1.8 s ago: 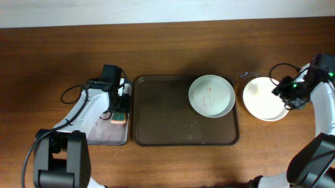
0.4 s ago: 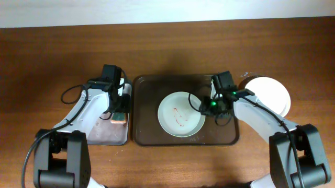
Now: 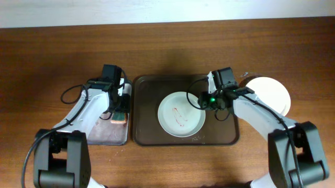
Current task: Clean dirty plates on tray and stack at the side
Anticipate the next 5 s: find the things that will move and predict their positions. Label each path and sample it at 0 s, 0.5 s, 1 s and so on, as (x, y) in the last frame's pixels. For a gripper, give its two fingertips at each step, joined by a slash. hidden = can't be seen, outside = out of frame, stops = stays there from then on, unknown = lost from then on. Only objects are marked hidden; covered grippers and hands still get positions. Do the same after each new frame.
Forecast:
pale green plate: (181, 114) (179, 104) (178, 103) (178, 103) (178, 103) (178, 103) (178, 103) (178, 103) (172, 109) (169, 111) (169, 111)
green and orange sponge: (119, 113) (119, 113) (120, 114) (118, 102) (114, 90) (108, 78) (108, 80) (111, 90) (144, 96) (161, 102) (166, 107)
robot's left gripper: (113, 108)/(127, 108) (113, 108)/(128, 108) (115, 110)/(126, 110) (120, 105)/(120, 105) (114, 86)/(114, 86) (106, 78)/(106, 78) (105, 78)/(105, 78) (111, 93)/(111, 93) (130, 98)/(130, 98) (171, 101)/(171, 101) (175, 111)/(175, 111)
robot's right gripper: (199, 102)/(206, 102) (200, 109)/(200, 109) (198, 111)/(198, 111) (198, 112)/(198, 112) (198, 112)/(198, 112) (198, 112)/(198, 112) (198, 112)/(198, 112) (198, 112)/(198, 112) (194, 115)/(194, 115) (191, 117)/(191, 117) (191, 117)/(191, 117)

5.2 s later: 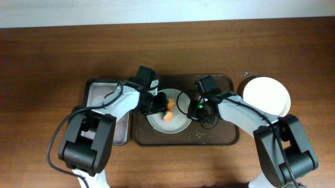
pale green plate: (169, 111) (169, 111) (169, 111) (176, 108) (197, 88) (208, 78) (211, 76) stops
green and orange sponge: (168, 110) (155, 104) (153, 107) (127, 99) (116, 108) (117, 109) (118, 109) (119, 106) (120, 105) (117, 108) (117, 107)
robot's left gripper: (166, 110)/(166, 110) (155, 92)/(155, 92) (157, 107)/(157, 107) (121, 96)/(121, 96) (114, 106)/(114, 106) (116, 102)/(116, 102) (111, 100)/(123, 99) (118, 100)/(118, 100) (117, 111)/(117, 111) (108, 96)/(125, 95) (117, 98)/(124, 97)
robot's right gripper: (191, 117)/(191, 117) (191, 117)/(191, 117) (191, 117)/(191, 117) (197, 112)/(197, 112) (220, 85)/(221, 85) (231, 75)/(231, 75) (233, 73)/(233, 73) stops

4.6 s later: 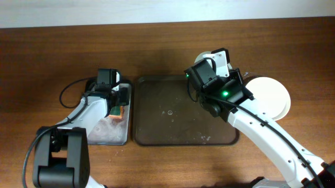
pale green plate: (211, 77) (211, 77) (211, 77) (214, 78) (222, 80) (277, 90) (271, 95) (267, 98) stops
robot's left gripper: (109, 96)/(126, 95) (115, 91)/(123, 90) (123, 84)/(123, 84) (127, 79)/(127, 79) (112, 101)/(112, 101) (108, 102)/(114, 101) (106, 99)/(117, 97) (100, 133)/(125, 127) (89, 126)/(118, 125) stops
robot's right gripper: (234, 73)/(234, 73) (234, 73)/(234, 73) (234, 74)/(234, 74) (234, 74)/(234, 74) (245, 79)/(245, 79) (297, 107)/(297, 107) (260, 94)/(272, 103) (218, 109)/(236, 109) (239, 114)/(268, 115) (238, 116)/(268, 117) (246, 108)/(274, 109)

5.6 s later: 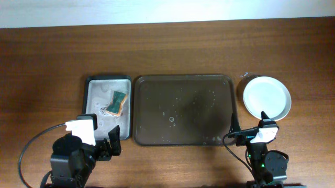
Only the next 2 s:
robot's left gripper: (89, 128)/(118, 127) (89, 128)/(118, 127) (87, 114)/(116, 114) (92, 118)/(120, 120) (92, 118)/(120, 120)

